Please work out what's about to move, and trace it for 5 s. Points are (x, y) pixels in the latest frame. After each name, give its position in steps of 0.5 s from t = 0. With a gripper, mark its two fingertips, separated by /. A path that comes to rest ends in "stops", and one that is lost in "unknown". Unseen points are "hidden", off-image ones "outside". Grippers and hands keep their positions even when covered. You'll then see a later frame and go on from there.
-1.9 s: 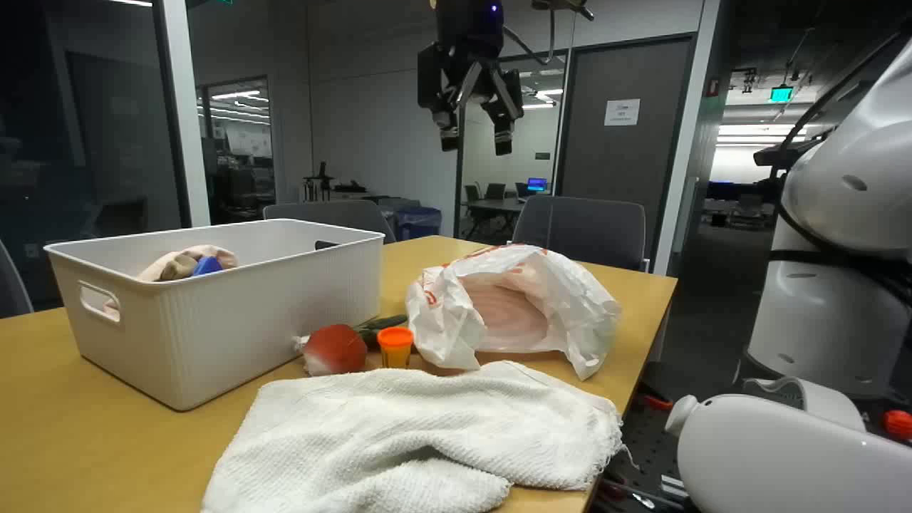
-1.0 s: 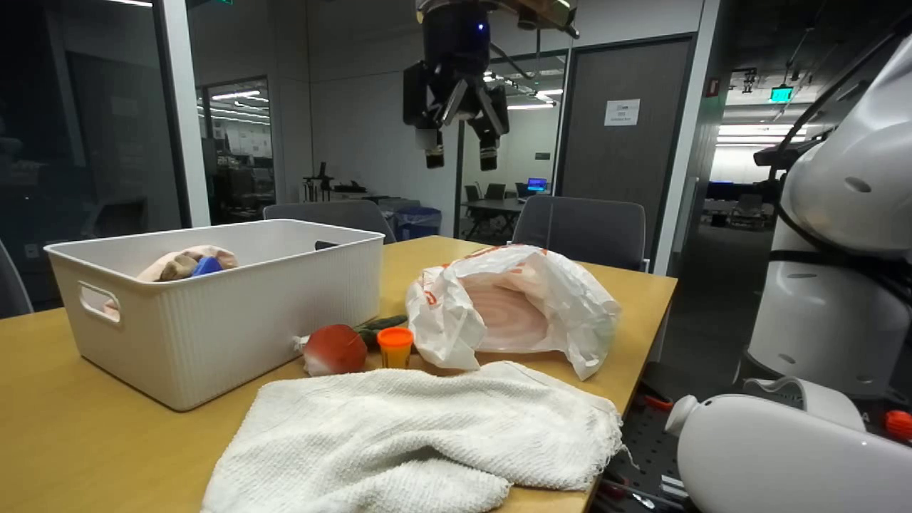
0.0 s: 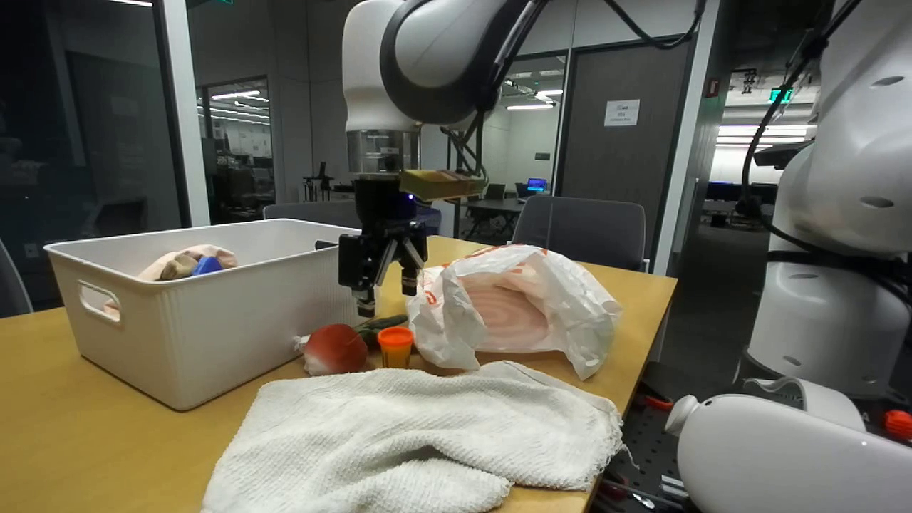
red plush radish with green leaves: (345, 346) (345, 346) (346, 348) (344, 349) (333, 336) (350, 282) (422, 227) (519, 254) (562, 295) (551, 314) (514, 302)
white plastic bag: (513, 308) (513, 308) (513, 308) (513, 308) (513, 308) (513, 308) (513, 308) (513, 308) (513, 308) (508, 306) (489, 299)
gripper: (408, 293)/(369, 314) (372, 315)/(333, 336) (370, 334)/(339, 354) (361, 345)/(349, 353) (337, 338)/(331, 339) (355, 276)/(348, 275) (430, 213)/(422, 211) (525, 239)/(518, 239) (568, 283)/(563, 284) (553, 308)/(546, 311) (513, 295)/(506, 299)

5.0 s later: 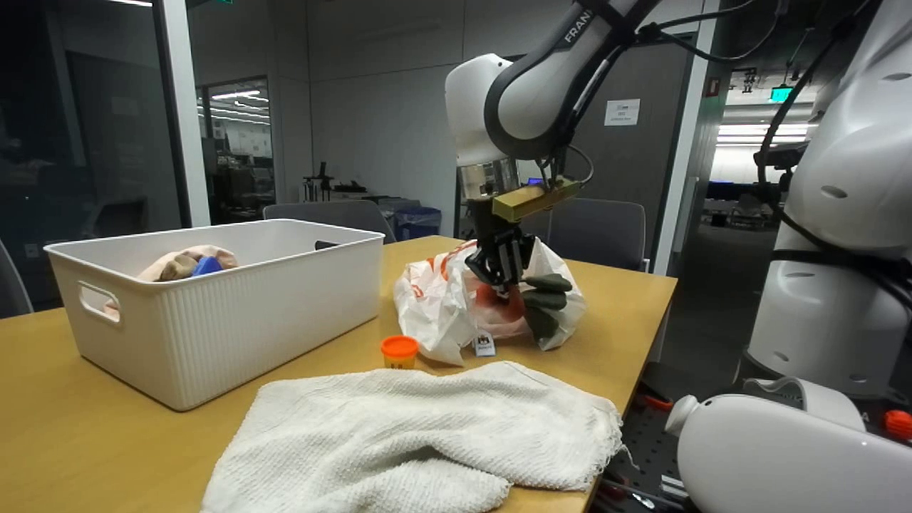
red plush radish with green leaves: (514, 302) (469, 315) (466, 299) (471, 284) (475, 285) (476, 300) stops
gripper: (513, 295)/(506, 299) (462, 312)/(455, 314) (466, 292)/(459, 295) (469, 278)/(464, 282) (488, 266)/(475, 277) (496, 273)/(460, 294) (496, 298)/(458, 318) (471, 314)/(433, 334) (428, 334)/(386, 354) (420, 334)/(381, 356) (424, 337)/(389, 361)

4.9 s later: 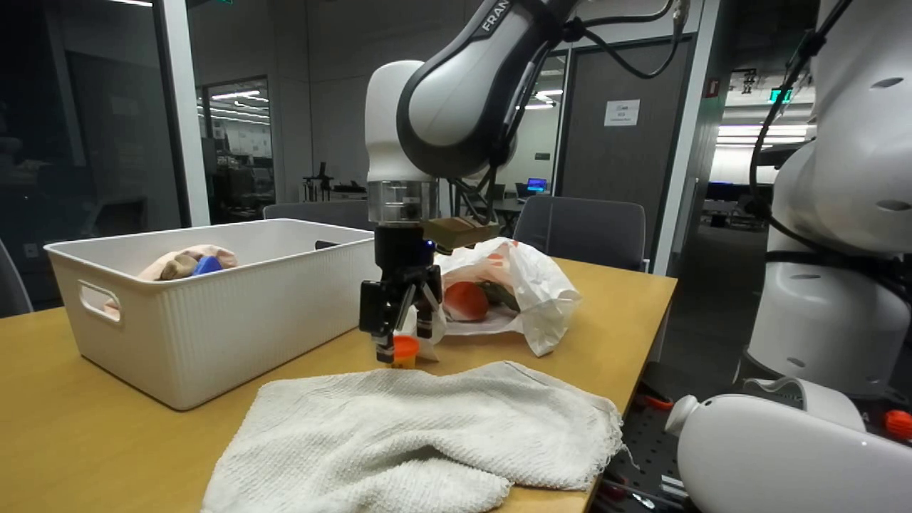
small yellow tub with orange lid: (399, 356) (402, 356) (405, 350) (456, 315) (511, 292) (531, 288) (525, 282) (518, 276) (511, 278) (504, 285) (502, 288)
gripper: (423, 335)/(388, 359) (417, 347)/(393, 364) (415, 346)/(394, 359) (466, 303)/(441, 311) (532, 278)/(509, 291) (534, 283)/(515, 297) (519, 269)/(503, 285) (519, 265)/(506, 283) (516, 258)/(505, 283) (514, 262)/(492, 296) (507, 275)/(474, 298)

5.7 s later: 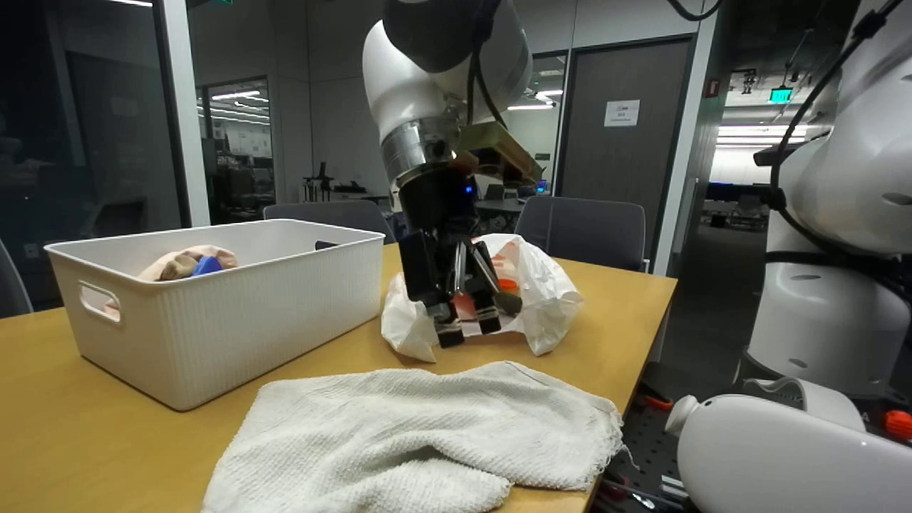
white towel: (410, 439) (410, 439) (410, 439) (410, 439) (409, 439) (399, 441) (349, 447) (368, 417) (404, 410) (433, 421) (462, 432)
gripper: (491, 332)/(457, 347) (429, 398)/(407, 441) (355, 412)/(334, 465) (316, 435)/(304, 500) (291, 443)/(288, 499) (289, 453)/(286, 466) (198, 441)/(193, 448) (246, 310)/(243, 315) (408, 248)/(406, 252) (508, 304)/(508, 306) (529, 366)/(525, 371)

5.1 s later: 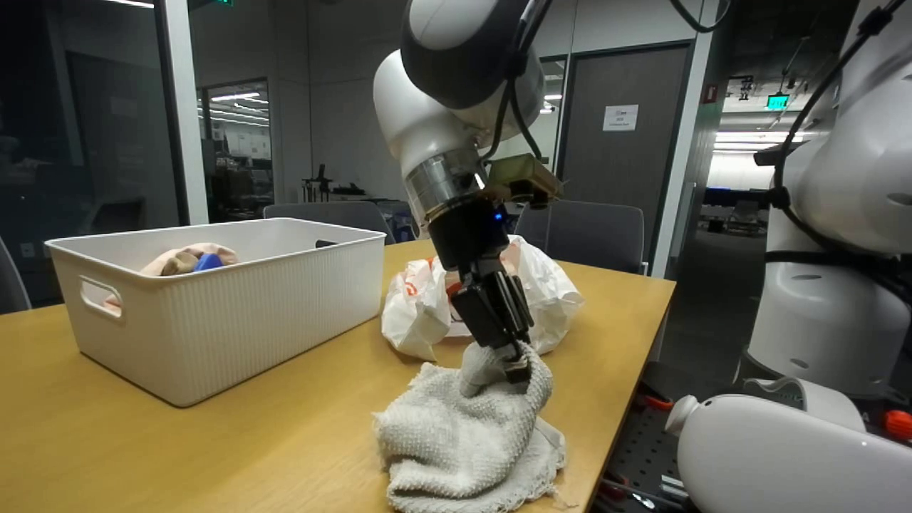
white towel: (470, 435) (476, 435) (480, 435) (481, 435) (483, 436) (505, 450) (516, 457) (503, 420) (483, 360) (472, 321) (490, 324)
gripper: (530, 370)/(523, 380) (518, 339)/(494, 355) (506, 346)/(484, 365) (507, 356)/(488, 378) (479, 380)/(463, 408) (510, 431)/(497, 467) (521, 470)/(515, 499) (487, 453)/(486, 456) (471, 372)/(469, 374) (451, 311)/(450, 313) (480, 315)/(478, 317)

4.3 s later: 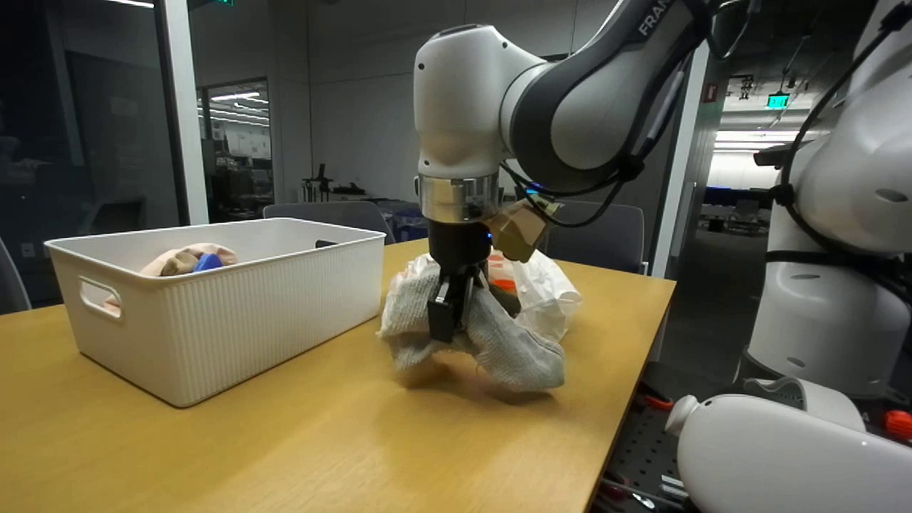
white towel: (472, 328) (475, 315) (507, 334) (528, 345) (520, 341) (504, 328) (494, 313) (482, 314) (483, 308) (489, 301) (493, 299)
gripper: (460, 334)/(459, 336) (468, 313)/(466, 314) (494, 320)/(492, 322) (517, 341)/(514, 342) (507, 333)/(505, 334) (488, 317)/(485, 318) (497, 306)/(493, 307) (477, 305)/(474, 306) (474, 287)/(472, 288) (480, 287)/(476, 290) (484, 288)/(471, 300)

